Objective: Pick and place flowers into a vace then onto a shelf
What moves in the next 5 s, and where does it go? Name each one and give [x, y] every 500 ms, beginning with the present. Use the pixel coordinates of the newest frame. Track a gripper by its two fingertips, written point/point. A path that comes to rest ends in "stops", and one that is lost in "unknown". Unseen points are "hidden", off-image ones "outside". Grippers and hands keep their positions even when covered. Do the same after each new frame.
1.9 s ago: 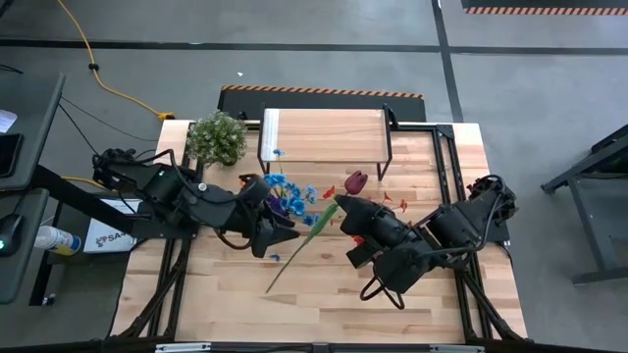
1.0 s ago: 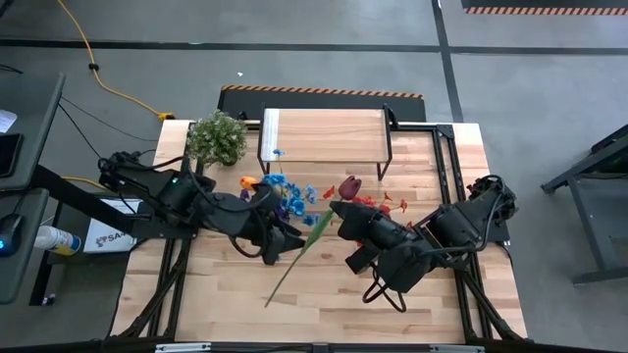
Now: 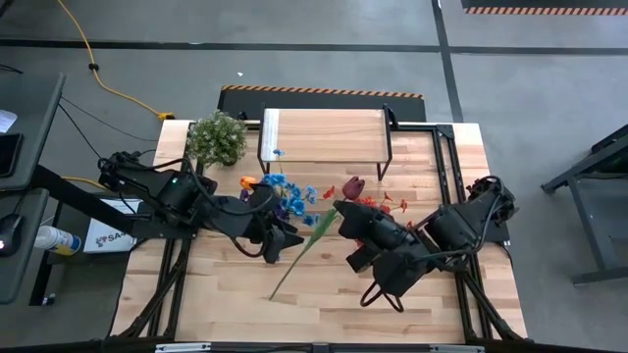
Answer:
dark red tulip: [322, 226] [325, 232] [322, 225] [320, 221] [318, 217] [317, 215] [316, 214] [317, 209] [321, 197] [325, 184] [329, 181]
robot's left gripper: [296, 230]/[304, 240] [295, 223]/[303, 232] [299, 231]/[305, 241] [297, 232]/[304, 241] [304, 234]/[311, 244] [307, 238]/[310, 241] [308, 239]/[309, 240] [308, 236]/[309, 238] [314, 229]/[314, 231] [327, 212]/[327, 214] [334, 205]/[334, 209]
robot's right gripper: [336, 202]/[336, 202] [337, 206]/[337, 206] [335, 200]/[335, 200] [333, 193]/[333, 193] [329, 194]/[329, 194] [330, 193]/[330, 193] [330, 194]/[330, 193] [331, 200]/[328, 198] [350, 207]/[346, 203] [390, 178]/[392, 170] [419, 176]/[420, 161]

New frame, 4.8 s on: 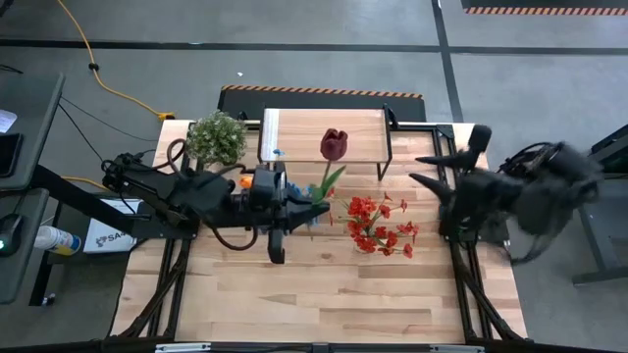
dark red tulip: [326, 178] [335, 184] [335, 179] [336, 180] [337, 181] [339, 181] [343, 189] [358, 174] [374, 153] [397, 153] [436, 143]
robot's left gripper: [329, 205]/[329, 207] [344, 207]/[344, 210] [347, 202]/[347, 205] [348, 204]/[348, 208] [348, 202]/[348, 206] [348, 201]/[348, 204] [348, 201]/[348, 204] [348, 198]/[349, 209] [349, 196]/[349, 223] [350, 208]/[347, 238] [348, 216]/[346, 242]
robot's right gripper: [409, 173]/[413, 160] [423, 182]/[420, 166] [376, 194]/[373, 179] [355, 195]/[350, 181] [344, 208]/[337, 194] [338, 214]/[332, 199] [333, 209]/[331, 205] [333, 204]/[333, 203] [353, 177]/[353, 177] [379, 166]/[379, 166] [416, 160]/[416, 160]

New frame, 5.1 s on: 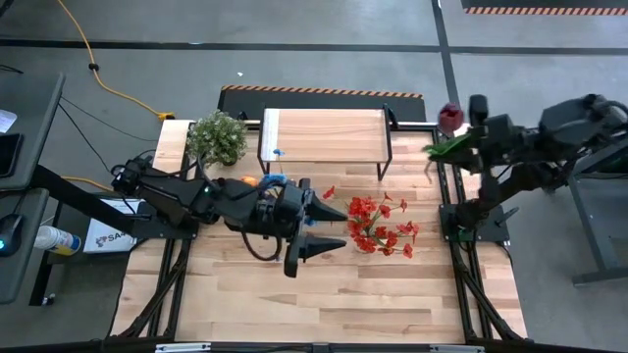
dark red tulip: [444, 140] [443, 156] [442, 171] [441, 184] [439, 193] [435, 195] [435, 194] [435, 195] [434, 196] [431, 197] [417, 200]
robot's left gripper: [347, 219]/[346, 245] [335, 231]/[336, 259] [314, 240]/[319, 269] [310, 240]/[315, 268] [310, 240]/[315, 268] [309, 239]/[315, 267] [308, 236]/[315, 263] [307, 232]/[315, 259] stops
robot's right gripper: [426, 158]/[426, 158] [440, 167]/[440, 167] [430, 184]/[430, 184] [426, 195]/[426, 195] [419, 201]/[419, 201] [415, 204]/[415, 204] [414, 203]/[414, 203] [416, 199]/[416, 199] [413, 204]/[413, 204] [409, 205]/[409, 205] [396, 206]/[396, 206]

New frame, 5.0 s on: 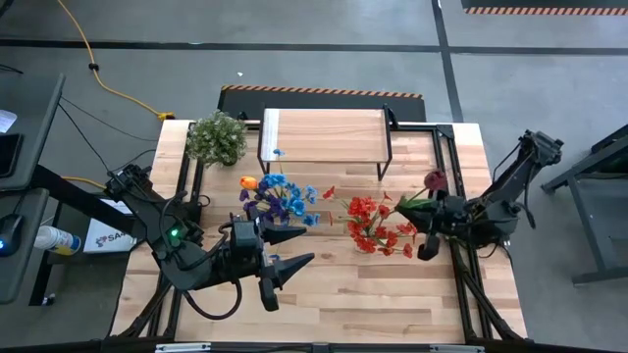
dark red tulip: [417, 200] [406, 208] [400, 210] [398, 213] [396, 216] [394, 220] [388, 222] [384, 225] [387, 234] [391, 242] [393, 244]
robot's right gripper: [396, 206]/[396, 206] [386, 215]/[386, 215] [383, 216]/[383, 216] [382, 221]/[382, 221] [381, 224]/[381, 224] [380, 226]/[380, 226] [376, 229]/[376, 229] [375, 236]/[375, 234] [375, 241]/[375, 237] [377, 250]/[377, 241] [378, 254]/[376, 241]

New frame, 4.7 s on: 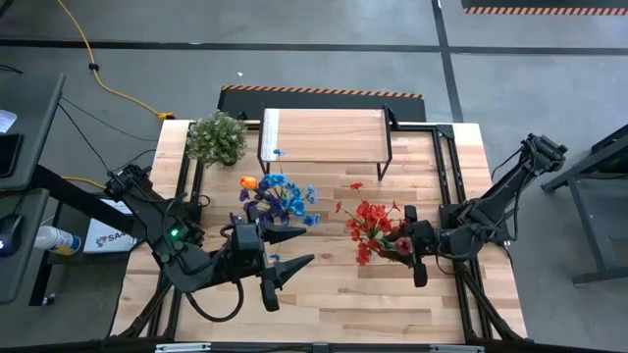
robot's right gripper: [378, 253]/[377, 242] [379, 253]/[377, 240] [385, 247]/[383, 235] [390, 242]/[388, 232] [388, 238]/[388, 237] [387, 237]/[387, 237] [384, 239]/[384, 238] [380, 242]/[380, 242] [381, 246]/[380, 242] [382, 252]/[380, 241] [386, 248]/[384, 236]

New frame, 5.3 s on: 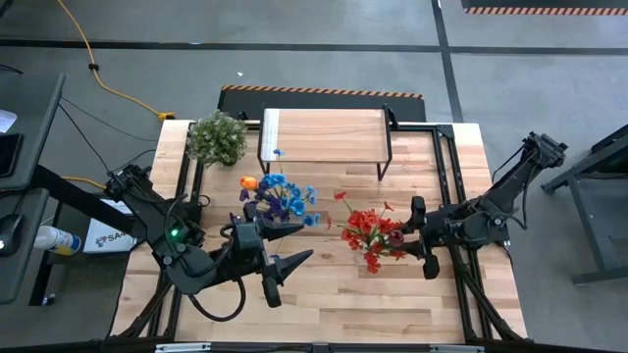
robot's left gripper: [303, 225]/[313, 251] [303, 225]/[313, 251] [303, 225]/[313, 251] [302, 223]/[313, 249] [302, 223]/[313, 249] [302, 224]/[313, 250] [303, 225]/[313, 252] [303, 225]/[313, 252] [302, 227]/[310, 254] [304, 233]/[310, 261] [305, 236]/[310, 264]
robot's right gripper: [387, 245]/[385, 235] [386, 242]/[385, 238] [385, 239]/[385, 238] [383, 241]/[383, 240] [382, 243]/[382, 241] [383, 247]/[382, 238] [391, 248]/[388, 235] [403, 245]/[399, 234] [425, 241]/[419, 231] [444, 268]/[440, 262] [432, 266]/[430, 259]

